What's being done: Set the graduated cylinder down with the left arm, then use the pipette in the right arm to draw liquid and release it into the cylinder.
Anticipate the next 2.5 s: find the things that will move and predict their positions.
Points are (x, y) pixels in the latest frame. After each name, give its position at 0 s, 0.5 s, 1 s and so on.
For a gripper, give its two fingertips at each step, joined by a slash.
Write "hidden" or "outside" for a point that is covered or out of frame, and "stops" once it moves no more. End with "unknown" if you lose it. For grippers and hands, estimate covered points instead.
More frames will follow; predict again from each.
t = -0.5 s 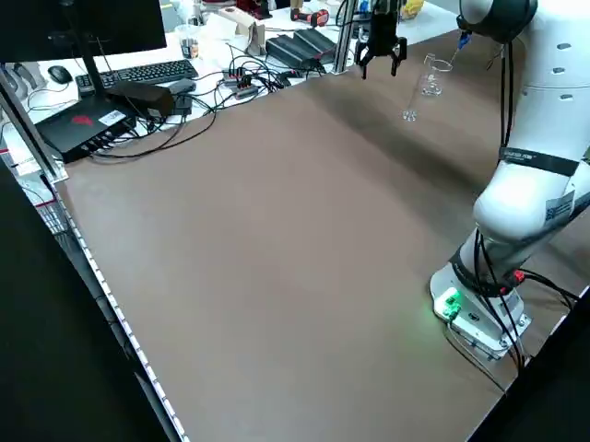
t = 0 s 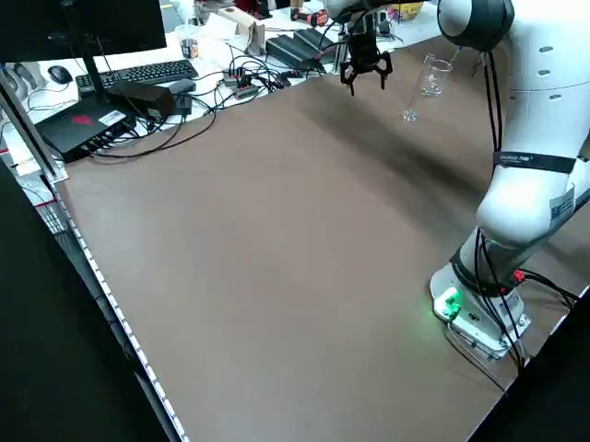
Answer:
pipette with blue bulb: (453, 58) (449, 62) (445, 66) stops
black robot gripper: (353, 95)/(383, 88) (346, 94)/(375, 85) (339, 93)/(367, 81) (333, 90)/(360, 76) (342, 61)/(367, 51) (350, 38)/(373, 30)

